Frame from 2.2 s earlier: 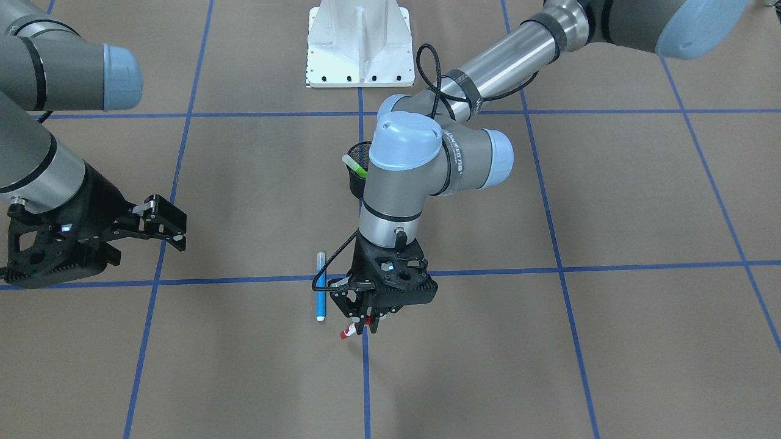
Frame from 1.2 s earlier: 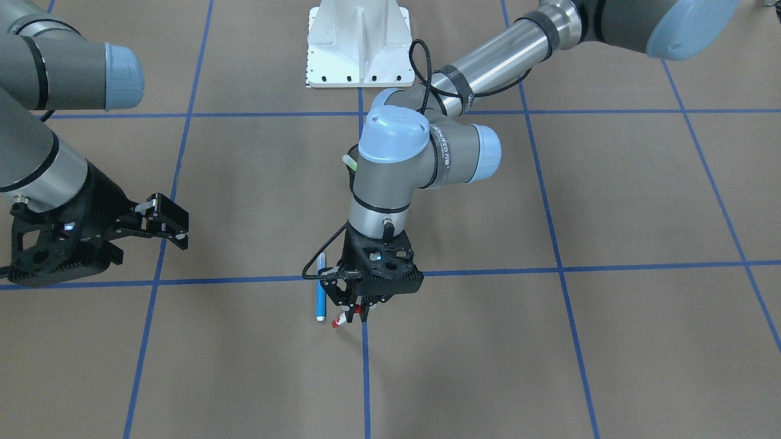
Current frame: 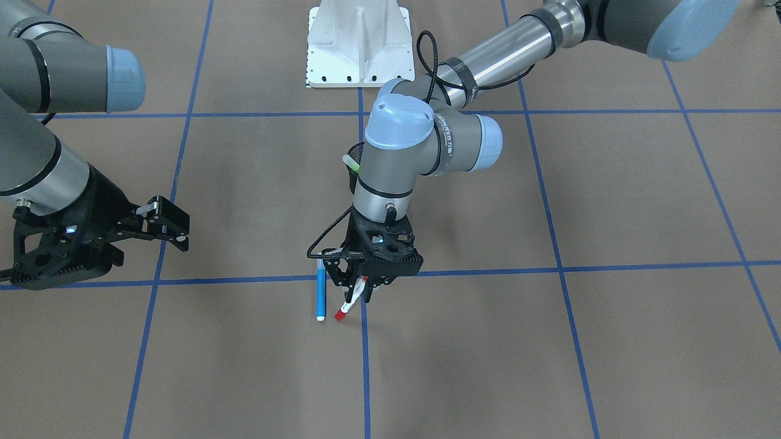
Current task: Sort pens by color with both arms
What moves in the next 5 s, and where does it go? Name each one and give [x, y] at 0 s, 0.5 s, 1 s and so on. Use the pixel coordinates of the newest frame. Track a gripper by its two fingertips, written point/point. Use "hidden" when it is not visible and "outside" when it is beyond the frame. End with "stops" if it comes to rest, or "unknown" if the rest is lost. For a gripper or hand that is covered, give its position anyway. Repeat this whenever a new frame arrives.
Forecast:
white marker with red cap: [355, 294] [364, 288] [371, 283] stops
robot's left gripper: [365, 301]/[350, 301] [379, 274]/[355, 274] [424, 232]/[399, 230] [504, 212]/[476, 208] [581, 202]/[553, 198] [627, 193]/[600, 188] [635, 189]/[608, 184] stops
robot's right gripper: [186, 247]/[126, 261] [188, 247]/[128, 261] [218, 242]/[160, 255] [279, 217]/[227, 235] [332, 194]/[289, 218] [367, 168]/[329, 194] [368, 150]/[333, 175] [365, 147]/[334, 170] [365, 153]/[339, 171] [362, 158]/[342, 171] [358, 161]/[346, 169]

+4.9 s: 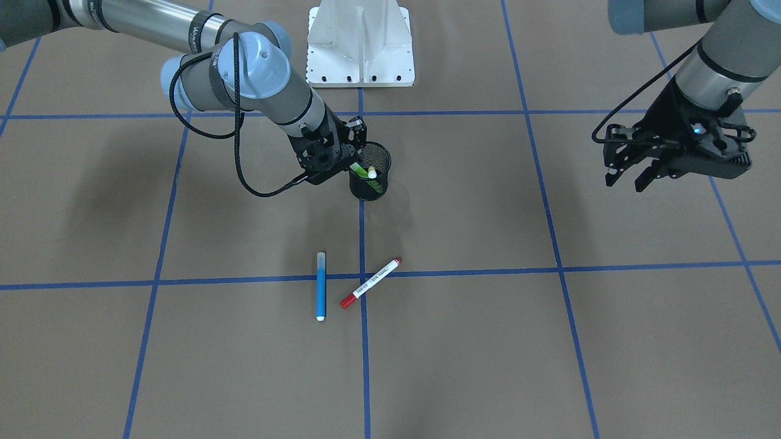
green marker: [362, 174] [363, 173] [363, 173] [365, 170] [367, 169] [366, 177] [364, 185] [376, 216] [397, 260] [404, 273] [409, 280]
robot's right gripper: [359, 161]/[345, 169] [357, 161]/[345, 168] [356, 160]/[346, 166] [355, 159]/[348, 164] [358, 153]/[351, 157] [344, 155]/[337, 159] [341, 163]/[333, 168] [372, 196]/[362, 198] [395, 242]/[385, 242] [409, 261]/[399, 260] [414, 264]/[405, 263]

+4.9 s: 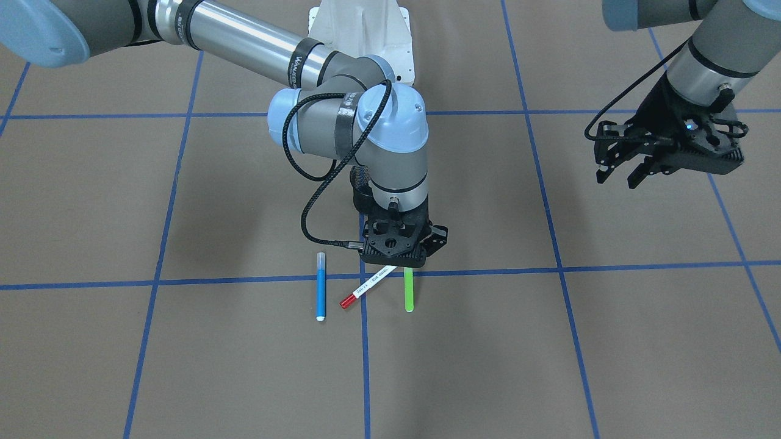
green marker: [409, 280] [411, 278] [424, 275] [448, 272] [471, 269] [480, 268] stops
robot's left gripper: [629, 184]/[599, 179] [629, 184]/[599, 179] [626, 185]/[596, 180] [593, 185]/[564, 182] [535, 188]/[509, 188] [462, 185]/[437, 187] [422, 189]/[398, 193] [403, 192]/[380, 196] [390, 189]/[368, 195] [389, 189]/[366, 197] [394, 185]/[372, 194]
robot's right gripper: [413, 264]/[404, 264] [418, 263]/[408, 262] [430, 257]/[398, 256] [376, 240]/[326, 250] [271, 242]/[222, 260] [167, 260]/[115, 277] [21, 285]/outside outside outside stops

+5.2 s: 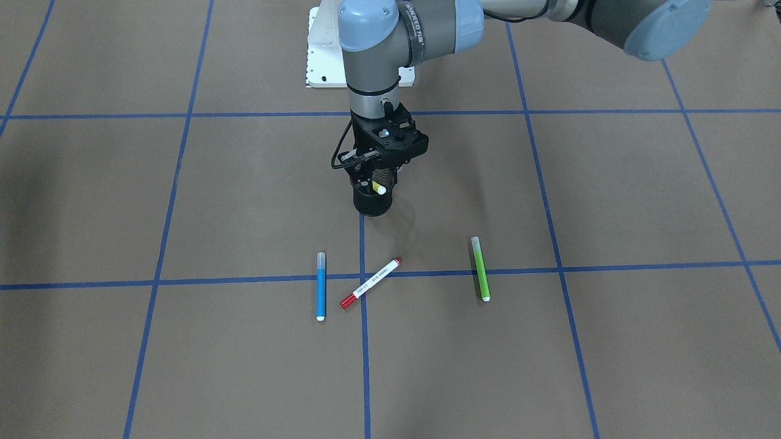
yellow marker: [375, 187] [375, 187] [375, 187] [375, 187] [375, 187] [375, 177] [375, 168] [394, 169] [453, 194] [512, 219] [541, 237]
robot's left gripper: [393, 183]/[371, 192] [387, 183]/[366, 191] [389, 186]/[367, 194] [391, 191]/[372, 199] [390, 194]/[376, 199] [389, 195]/[379, 199] [386, 190]/[378, 193] [394, 158]/[385, 160] [440, 160]/[429, 162] [532, 211]/[521, 212] [567, 278]/[555, 279]

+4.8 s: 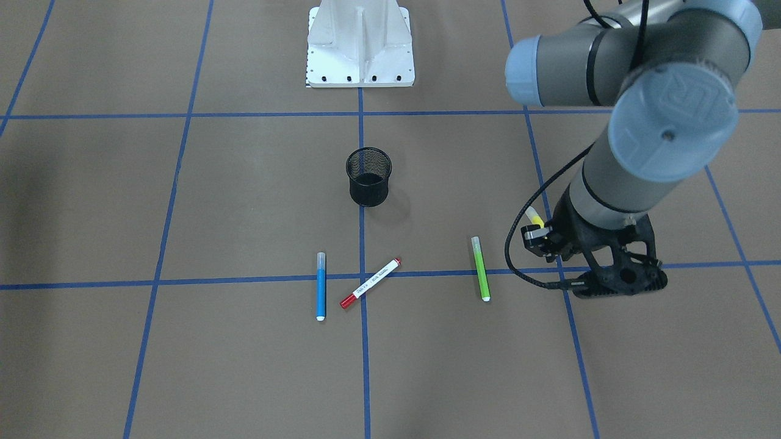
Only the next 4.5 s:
yellow marker: [545, 233] [536, 243] [526, 254] [518, 264] [523, 267] stops
robot's left gripper: [559, 250]/[548, 251] [569, 299]/[558, 300] [542, 291]/[532, 292] [525, 284]/[516, 284] [534, 287]/[502, 287] [606, 279]/[550, 277] [731, 207]/[671, 195] outside/[765, 139] outside outside

